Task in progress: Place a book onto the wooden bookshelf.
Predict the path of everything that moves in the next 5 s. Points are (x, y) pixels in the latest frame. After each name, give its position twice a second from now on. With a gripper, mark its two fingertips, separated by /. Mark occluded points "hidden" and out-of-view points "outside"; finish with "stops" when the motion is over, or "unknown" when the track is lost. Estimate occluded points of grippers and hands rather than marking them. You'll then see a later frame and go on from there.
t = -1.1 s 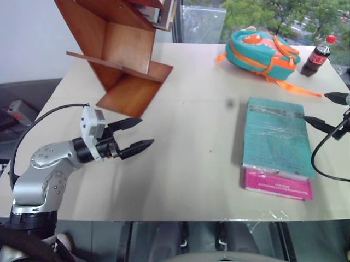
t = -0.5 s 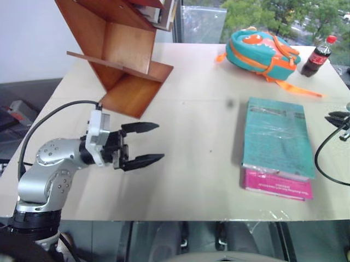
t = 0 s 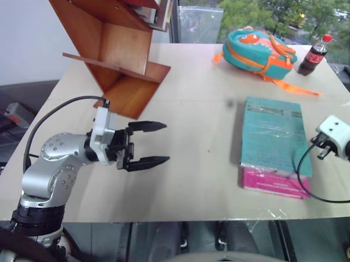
teal book: (275, 136) (259, 134) (231, 133) (228, 133) (219, 133) (219, 133) (220, 134) (210, 105) (196, 70) (183, 34) (121, 55)
pink book: (274, 154) (259, 153) (234, 153) (233, 153) (232, 153) (235, 153) stops
left gripper: (167, 126)/(170, 158) (165, 130)/(169, 161) (162, 134)/(167, 164) (160, 136)/(165, 165) (158, 137)/(164, 163) (153, 138)/(164, 151) (186, 143)/(194, 134) (184, 115)/(191, 107) (172, 84)/(178, 78) (159, 54)/(165, 50) (112, 56)/(107, 47)
right gripper: (309, 141)/(311, 139) (283, 141)/(284, 139) (258, 139)/(258, 137) (260, 132)/(260, 131) (251, 134)/(254, 130) (275, 149)/(288, 129) (262, 160)/(277, 129) (259, 150)/(275, 119) (257, 138)/(274, 106) (255, 126)/(273, 92) (245, 121)/(262, 89)

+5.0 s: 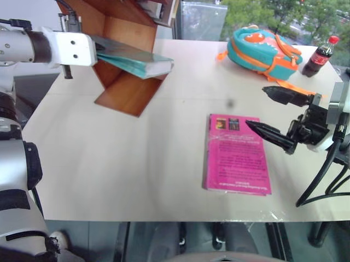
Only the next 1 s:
teal book: (121, 55) (112, 52) (114, 52)
left gripper: (112, 56)/(107, 47) (86, 63)/(73, 35) (138, 110)/(141, 106)
right gripper: (245, 121)/(262, 89) (243, 118)/(259, 86) (242, 118)/(254, 86)

